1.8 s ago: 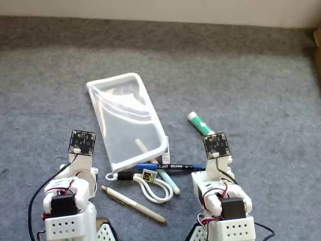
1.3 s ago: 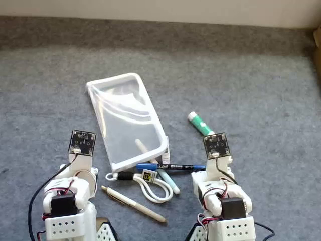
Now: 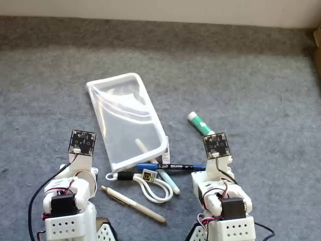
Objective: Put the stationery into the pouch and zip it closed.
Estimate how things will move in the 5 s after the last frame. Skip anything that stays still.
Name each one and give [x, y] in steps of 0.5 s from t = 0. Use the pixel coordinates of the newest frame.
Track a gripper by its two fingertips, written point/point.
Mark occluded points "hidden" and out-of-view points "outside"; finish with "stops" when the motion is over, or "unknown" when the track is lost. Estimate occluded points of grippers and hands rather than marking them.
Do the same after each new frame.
translucent white zipper pouch: [127, 122] [127, 122] [127, 122] [127, 122] [127, 122] [127, 122] [127, 122] [127, 122] [127, 121] [126, 118] [123, 113]
left gripper: [79, 170]/[83, 170] [79, 170]/[83, 170] [78, 169]/[82, 170] [68, 167]/[72, 167] [56, 167]/[61, 166] [55, 167]/[65, 164] [45, 169]/[61, 157] [45, 169]/[61, 157] [45, 169]/[61, 157] [45, 169]/[61, 157] [49, 167]/[68, 156]
right gripper: [206, 171]/[210, 170] [206, 171]/[210, 170] [206, 170]/[210, 169] [205, 161]/[210, 160] [196, 147]/[201, 146] [151, 164]/[157, 158] [125, 184]/[136, 167] [123, 184]/[134, 168] [123, 182]/[130, 171] [125, 177]/[130, 169] [121, 164]/[126, 157]

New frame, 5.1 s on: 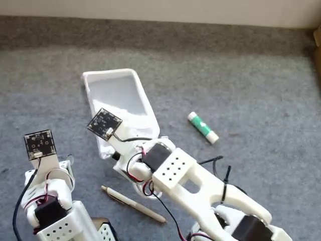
translucent white zipper pouch: [121, 111] [124, 109] [125, 108] [124, 107] [120, 104] [114, 106] [112, 106] [111, 107] [115, 108] [117, 109] [119, 111]
left gripper: [51, 166]/[70, 155] [65, 160]/[101, 151] [74, 158]/[115, 151] [76, 157]/[116, 151] [76, 152]/[104, 145] [81, 148]/[90, 147] [82, 148]/[87, 148] [82, 148]/[87, 148] [79, 147]/[88, 145] [74, 145]/[98, 141] [68, 145]/[101, 141]
right gripper: [119, 161]/[124, 154] [122, 150]/[128, 144] [123, 146]/[129, 140] [124, 146]/[130, 140] [126, 148]/[132, 142] [131, 148]/[136, 142] [148, 141]/[153, 135] [165, 134]/[169, 128] [162, 139]/[167, 133] [159, 146]/[165, 140] [161, 151]/[168, 145]

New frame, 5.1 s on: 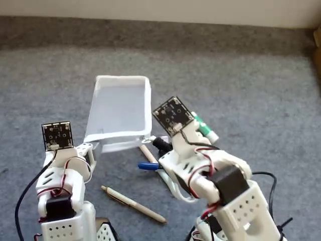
translucent white zipper pouch: [120, 112] [121, 116] [110, 122] [110, 125] [110, 126] [116, 124] [124, 115] [123, 115] stops
left gripper: [67, 146]/[99, 142] [70, 145]/[95, 144] [76, 149]/[82, 148] [75, 152]/[80, 152] [75, 150]/[79, 150] [81, 136]/[85, 136] [87, 113]/[91, 113] [85, 113]/[90, 113] [84, 113]/[88, 113] stops
right gripper: [162, 152]/[169, 145] [165, 153]/[172, 147] [164, 154]/[175, 146] [171, 143]/[188, 136] [179, 140]/[201, 130] [184, 137]/[209, 127] [191, 128]/[215, 120] [189, 128]/[213, 120] [189, 129]/[211, 121] [189, 131]/[208, 123] [189, 132]/[204, 125]

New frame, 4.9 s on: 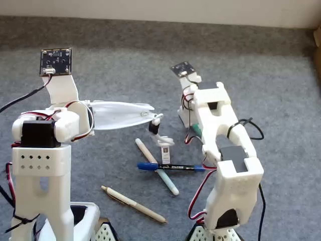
translucent white zipper pouch: [120, 115] [120, 115] [120, 115] [120, 114] [121, 105] [124, 95] [123, 93] [123, 95] [124, 97] [124, 99] [123, 95]
green and white glue stick: [199, 131] [197, 135] [201, 127] [194, 111] [170, 96] [141, 73] [123, 65] [121, 73] [122, 84] [124, 94] [130, 97]
left gripper: [83, 113]/[87, 113] [83, 113]/[87, 113] [83, 113]/[87, 113] [82, 112]/[86, 112] [84, 104]/[88, 104] [88, 95]/[92, 95] [88, 92]/[92, 92] stops
right gripper: [190, 132]/[205, 124] [189, 134]/[200, 128] [192, 122]/[204, 116] [184, 104]/[198, 101] [161, 92]/[176, 90] [131, 70]/[148, 66] [113, 62]/[129, 57] [111, 70]/[127, 64] [112, 81]/[128, 75] [114, 92]/[128, 85] [122, 99]/[137, 92]

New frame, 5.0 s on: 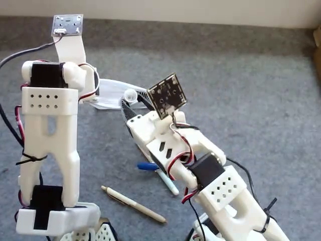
translucent white zipper pouch: [123, 95] [123, 95] [117, 92] [111, 91] stops
green and white glue stick: [130, 97] [118, 96] [109, 95] [102, 94] stops
small white eraser: hidden hidden hidden [166, 150] [166, 150] [166, 150] [166, 150] [161, 152] hidden [156, 125] [137, 116]
left gripper: [89, 92]/[93, 92] [89, 92]/[93, 92] [82, 92]/[86, 92] [75, 92]/[79, 92] stops
right gripper: [122, 99]/[137, 92] [129, 102]/[142, 94] [137, 114]/[154, 105] [156, 127]/[175, 121] [158, 144]/[178, 138] [155, 153]/[175, 147] [154, 156]/[171, 151] [156, 157]/[167, 154] [154, 146]/[166, 143] [151, 129]/[163, 126] [130, 119]/[143, 113]

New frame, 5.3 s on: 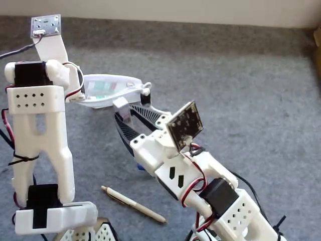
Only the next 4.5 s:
green and white glue stick: [101, 94] [101, 94] [103, 96] [105, 98] [105, 99] [103, 99] [100, 98] [97, 98] [94, 98] [93, 97]
small white eraser: [123, 109] [107, 86] [98, 84] [96, 86] [102, 89] [101, 90] [99, 89] [97, 89] [94, 89] [93, 88]
left gripper: [74, 92]/[78, 92] [74, 92]/[78, 92] [75, 92]/[79, 92] [75, 92]/[79, 92] [76, 92]/[80, 92] [75, 92]/[79, 92] [74, 92]/[78, 92] [71, 93]/[75, 93] [69, 93]/[73, 93] [68, 93]/[72, 93]
right gripper: [116, 113]/[129, 106] [99, 89]/[115, 82] [90, 85]/[103, 77] [88, 86]/[101, 77] [93, 91]/[105, 79] [101, 95]/[114, 82] [111, 104]/[124, 90] [123, 130]/[136, 116] [135, 156]/[148, 141] [144, 171]/[157, 156]

